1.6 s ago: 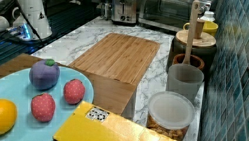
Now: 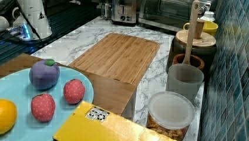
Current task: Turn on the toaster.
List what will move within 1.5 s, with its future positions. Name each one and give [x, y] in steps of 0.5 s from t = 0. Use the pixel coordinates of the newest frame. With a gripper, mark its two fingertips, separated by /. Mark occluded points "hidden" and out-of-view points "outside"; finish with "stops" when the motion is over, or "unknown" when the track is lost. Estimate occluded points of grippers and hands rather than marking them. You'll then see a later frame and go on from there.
toaster lever: [123, 5] [123, 8] [123, 11] [123, 13]
robot gripper: [121, 4]/[123, 4] [121, 7]/[123, 7] [121, 10]/[124, 10] [121, 12]/[124, 12]

